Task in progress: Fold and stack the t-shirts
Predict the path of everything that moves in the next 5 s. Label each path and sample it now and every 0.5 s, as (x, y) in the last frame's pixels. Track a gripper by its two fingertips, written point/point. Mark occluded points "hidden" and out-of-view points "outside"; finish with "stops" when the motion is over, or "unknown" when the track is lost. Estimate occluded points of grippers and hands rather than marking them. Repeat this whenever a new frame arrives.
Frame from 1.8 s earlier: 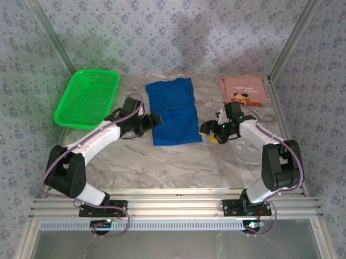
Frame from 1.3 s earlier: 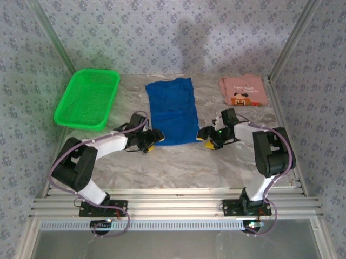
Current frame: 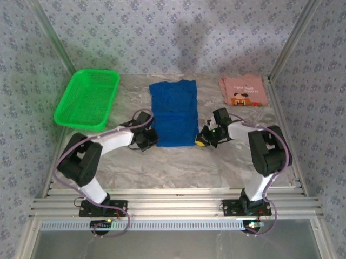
blue printed t-shirt: (175, 113) (177, 126) (179, 135) (178, 134) (179, 134) (179, 133) (180, 132) (181, 130) (180, 129) (179, 129) (177, 128)
robot's left gripper: (155, 143)/(155, 143) (152, 161)/(152, 161) (152, 150)/(152, 150) (150, 137)/(150, 137) (154, 125)/(154, 125) (155, 119)/(155, 119) (155, 116)/(160, 111) (141, 103)/(150, 95) (145, 136)/(154, 129) (151, 134)/(159, 127) (149, 135)/(156, 128)
robot's right gripper: (196, 142)/(196, 142) (196, 166)/(197, 167) (196, 151)/(196, 152) (200, 139)/(200, 140) (203, 127)/(203, 127) (203, 120)/(203, 120) (203, 115)/(207, 119) (211, 103)/(222, 110) (206, 135)/(216, 142) (192, 130)/(202, 135) (192, 132)/(202, 135)

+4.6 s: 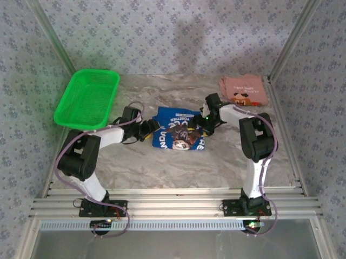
blue printed t-shirt: (179, 129) (176, 128) (178, 128) (190, 120) (207, 104) (224, 88) (234, 81) (242, 84) (244, 85) (243, 87) (243, 89)
robot's left gripper: (151, 134)/(159, 128) (148, 135)/(155, 128) (140, 127)/(147, 120) (119, 128)/(126, 120) (119, 131)/(126, 124) (116, 133)/(124, 125) (107, 115)/(117, 108) (93, 101)/(106, 95) (88, 110)/(102, 104) (92, 134)/(109, 124) (93, 139)/(111, 134)
robot's right gripper: (189, 129)/(199, 134) (192, 132)/(203, 135) (190, 133)/(192, 133) (203, 114)/(204, 114) (209, 88)/(210, 88) (234, 74)/(235, 74) (241, 74)/(242, 74) (254, 77)/(256, 77) (257, 81)/(274, 85) (235, 116)/(256, 120) (234, 134)/(253, 138)

